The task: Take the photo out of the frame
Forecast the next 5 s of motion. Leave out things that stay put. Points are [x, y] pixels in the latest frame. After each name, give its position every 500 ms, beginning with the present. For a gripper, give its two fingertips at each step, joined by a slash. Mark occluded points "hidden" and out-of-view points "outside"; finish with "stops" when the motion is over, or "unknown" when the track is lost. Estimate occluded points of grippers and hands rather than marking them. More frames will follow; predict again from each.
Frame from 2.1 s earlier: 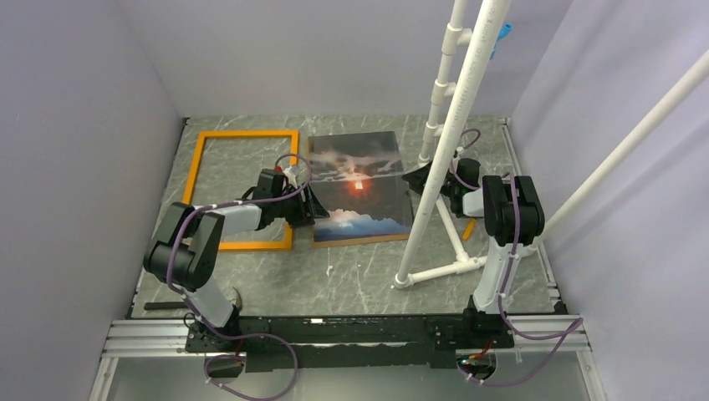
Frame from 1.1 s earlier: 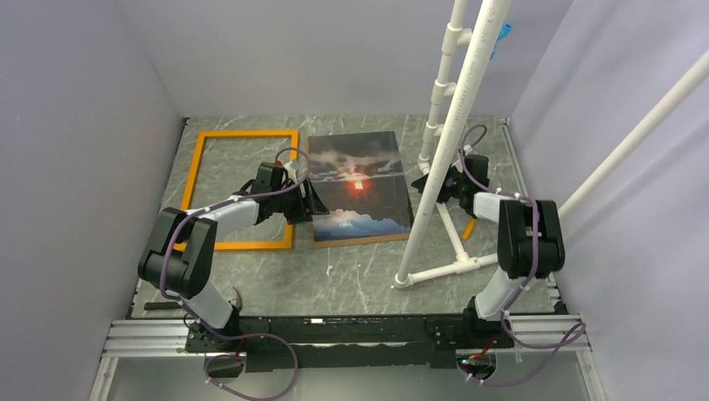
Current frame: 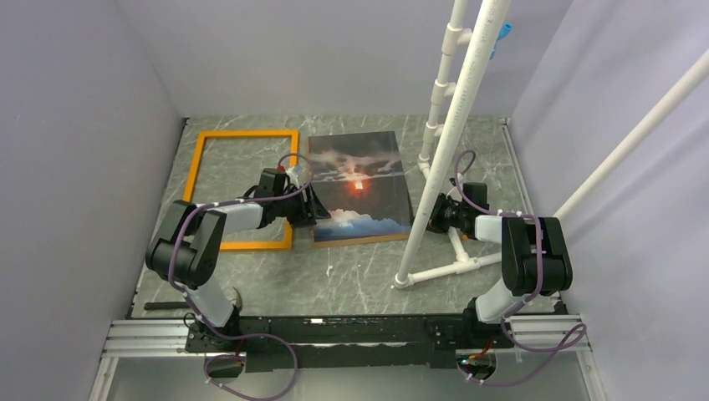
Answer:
robot's right gripper: [411, 221]/[413, 222] [409, 221]/[410, 222] [411, 220]/[411, 221] [406, 214]/[406, 214] [407, 210]/[407, 211] [407, 214]/[407, 215] [409, 212]/[409, 214] [411, 213]/[411, 214] [415, 205]/[415, 205] [420, 190]/[423, 193] [418, 218]/[424, 223]

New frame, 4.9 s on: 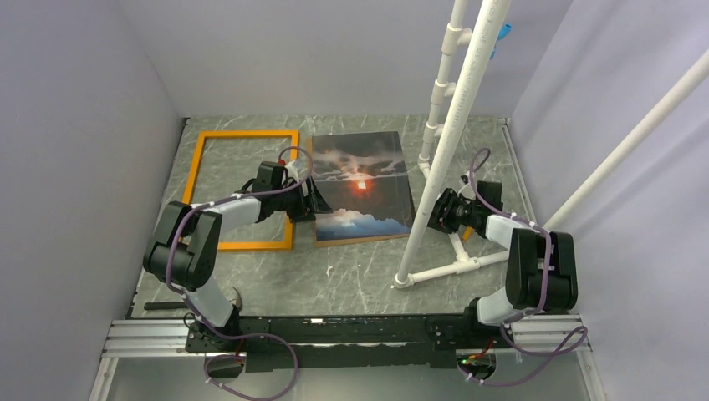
sunset photo: [360, 184] [360, 184] [360, 184] [359, 184] [359, 184] [359, 184] [360, 181] [378, 188] [408, 172] [375, 139] [347, 139]
robot's left gripper: [317, 218]/[332, 211] [319, 220]/[333, 213] [318, 220]/[332, 213] [316, 221]/[329, 214] [316, 221]/[329, 214] [315, 222]/[328, 215] [315, 222]/[328, 216] [315, 223]/[328, 216] [316, 223]/[328, 216] [320, 229]/[330, 221] [311, 234]/[324, 225]
robot's right gripper: [418, 216]/[424, 221] [415, 224]/[421, 228] [417, 224]/[419, 225] [415, 221]/[417, 223] [411, 221]/[412, 222] [410, 216]/[410, 216] [409, 202]/[409, 203] [414, 186]/[414, 186] [411, 143]/[411, 143] [373, 86]/[373, 87] [363, 81]/[363, 81]

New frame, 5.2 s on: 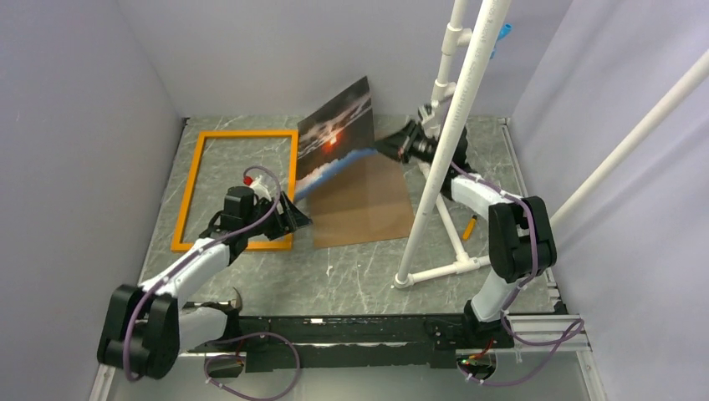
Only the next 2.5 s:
sunset photo: [333, 140] [346, 175] [350, 179] stops
robot's left gripper: [296, 228]/[311, 221] [274, 238]/[293, 232] [273, 239]/[293, 233] [264, 226]/[285, 222] [252, 203]/[274, 201] [222, 183]/[250, 182]
robot's right gripper: [371, 143]/[371, 143] [389, 194]/[389, 194] [397, 208]/[398, 208] [413, 212]/[424, 217] [436, 198]/[466, 201] [482, 193]/[517, 205]

